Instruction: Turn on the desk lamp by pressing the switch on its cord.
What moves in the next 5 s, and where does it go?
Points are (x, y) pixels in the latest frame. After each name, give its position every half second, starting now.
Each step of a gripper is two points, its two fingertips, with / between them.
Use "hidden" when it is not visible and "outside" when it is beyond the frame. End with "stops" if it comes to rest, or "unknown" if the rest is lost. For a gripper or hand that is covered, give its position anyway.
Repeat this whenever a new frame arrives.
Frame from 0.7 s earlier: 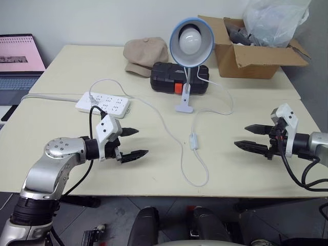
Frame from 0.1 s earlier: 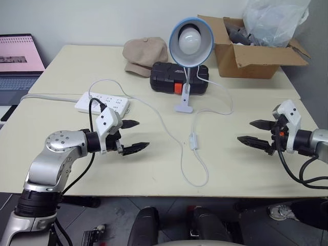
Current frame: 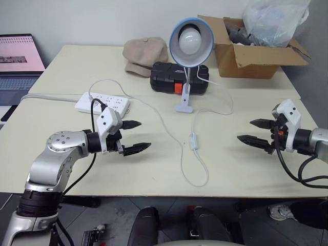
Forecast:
white inline cord switch: (193, 141) (193, 141) (193, 141) (193, 141) (193, 141) (193, 141) (194, 141) (199, 127) (200, 116) (197, 113) (196, 113)
left gripper: (142, 124)/(152, 143) (149, 126)/(156, 149) (154, 130)/(160, 154) (156, 135)/(162, 159) (156, 138)/(162, 162) (155, 140)/(161, 164) (155, 139)/(161, 162) (158, 121)/(166, 141) (174, 111)/(183, 127) (193, 114)/(202, 125) (195, 113)/(206, 122)
right gripper: (250, 122)/(237, 136) (222, 125)/(215, 131) (202, 126)/(198, 128) (194, 129)/(190, 130) (189, 134)/(184, 135) (188, 135)/(183, 136) (189, 134)/(186, 135) (196, 119)/(193, 119) (197, 107)/(194, 107) (194, 103)/(191, 104) (194, 104)/(190, 104)

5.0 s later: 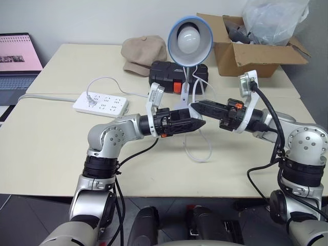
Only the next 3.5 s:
white inline cord switch: (196, 113) (195, 114) (194, 114) (194, 115) (195, 116) (206, 120) (208, 124) (194, 127)
left gripper: (195, 113)/(206, 122) (199, 115)/(207, 122) (202, 117)/(208, 122) (199, 119)/(205, 126) (195, 120)/(201, 130) (172, 119)/(176, 144) (167, 132)/(169, 159) (165, 131)/(169, 156)
right gripper: (194, 104)/(190, 104) (193, 104)/(189, 105) (192, 104)/(189, 105) (192, 104)/(188, 105) (192, 104)/(188, 105) (203, 110)/(200, 110) (206, 115)/(203, 116) (210, 110)/(198, 114)

